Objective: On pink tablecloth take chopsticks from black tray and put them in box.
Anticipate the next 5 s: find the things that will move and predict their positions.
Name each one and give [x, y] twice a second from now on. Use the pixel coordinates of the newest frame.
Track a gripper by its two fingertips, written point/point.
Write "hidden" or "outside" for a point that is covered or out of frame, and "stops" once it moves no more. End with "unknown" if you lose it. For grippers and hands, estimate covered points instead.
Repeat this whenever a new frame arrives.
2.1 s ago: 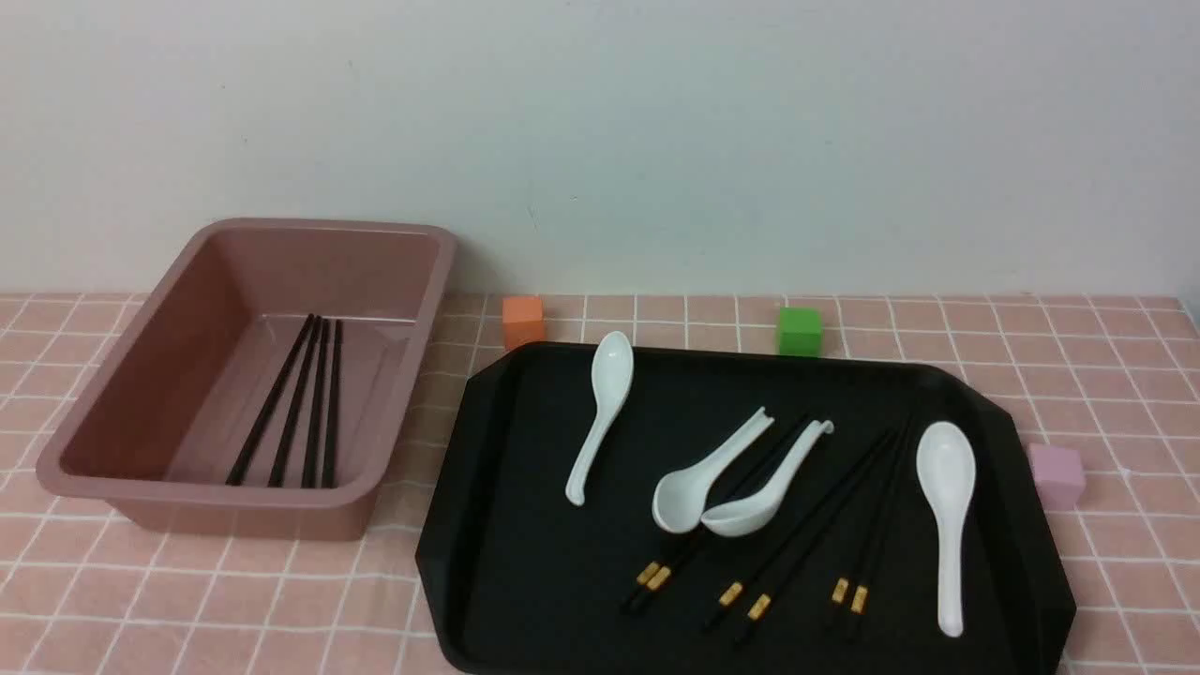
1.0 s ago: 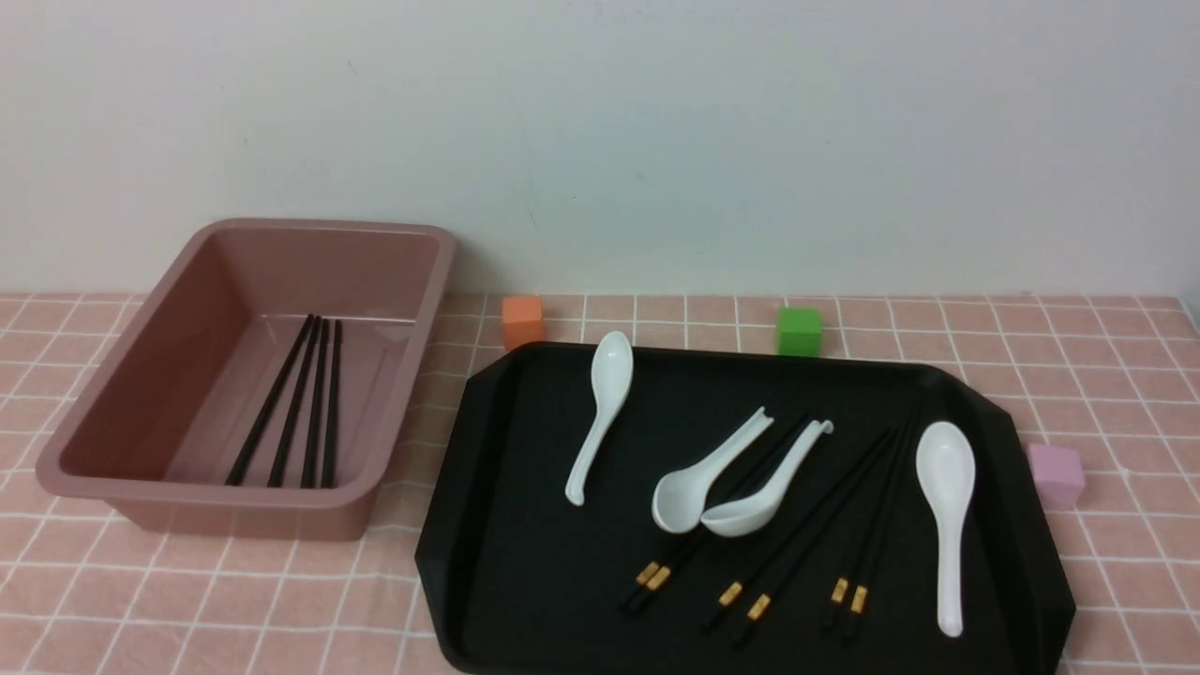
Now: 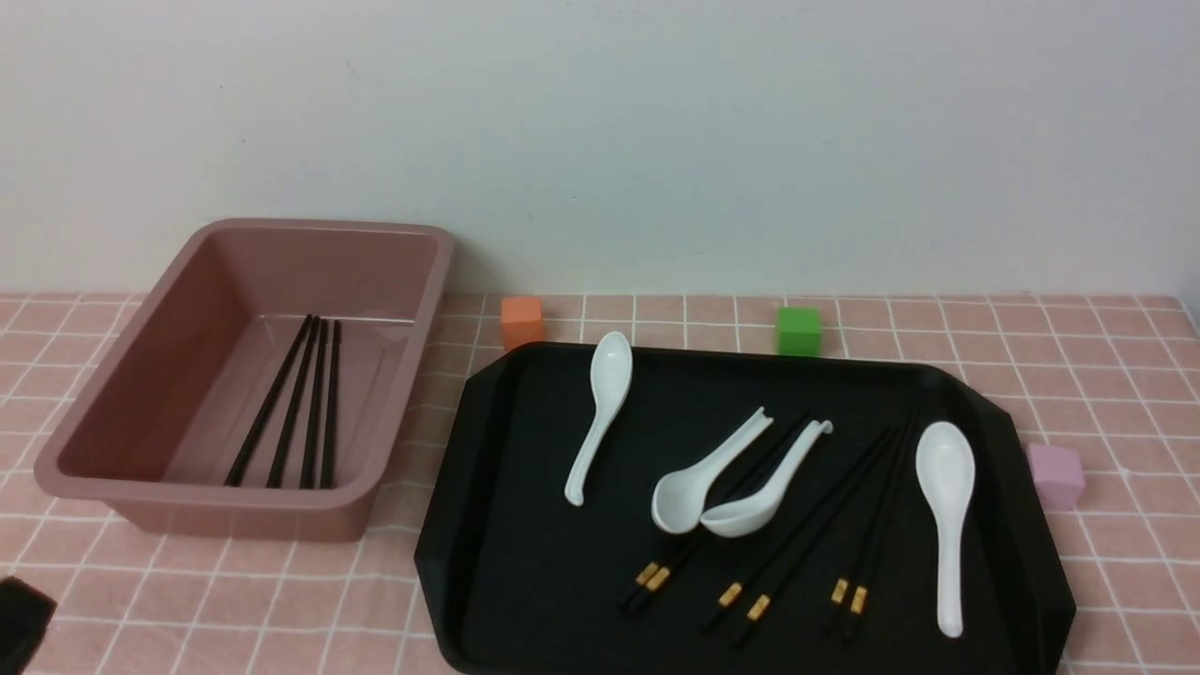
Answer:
pair of black chopsticks with gold bands: [716, 514] [716, 514] [716, 514] [716, 514] [716, 514] [714, 512] [704, 504] [714, 462] [547, 369] [349, 340] [322, 390]
white ceramic soup spoon: [705, 474] [705, 474] [705, 474] [705, 474] [707, 473] [709, 472] hidden hidden [683, 458] [675, 443] [670, 439]
robot's left gripper: [14, 626]/[21, 603] [223, 597]/[223, 597] [453, 618]/[454, 618] [643, 579]/[648, 583] [638, 538]/[686, 566] [639, 544]/[682, 576] [643, 557]/[661, 570] [651, 535]/[668, 544] [564, 437]/[585, 445] [259, 390]/[280, 391] [232, 404]/[272, 409]

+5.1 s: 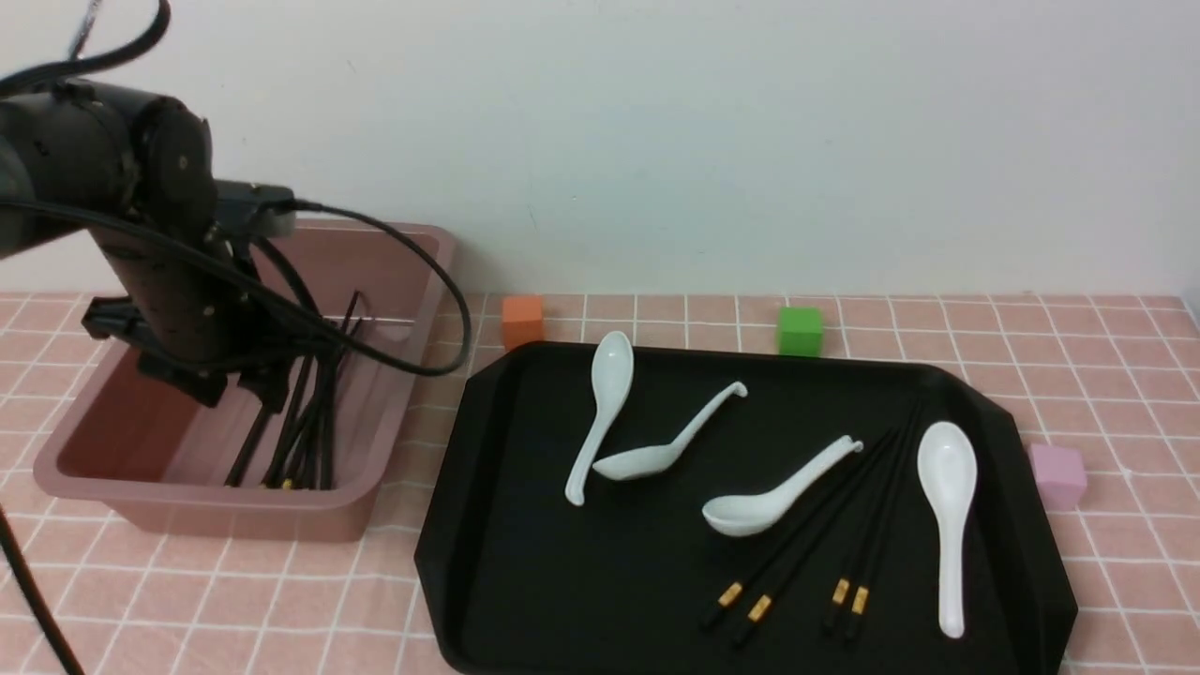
white ceramic soup spoon: [669, 439] [699, 458] [675, 443] [690, 451] [682, 446] [681, 446] [675, 442] stops
robot's left gripper: [222, 393]/[280, 398] [97, 209]/[97, 209] outside outside outside outside outside stops

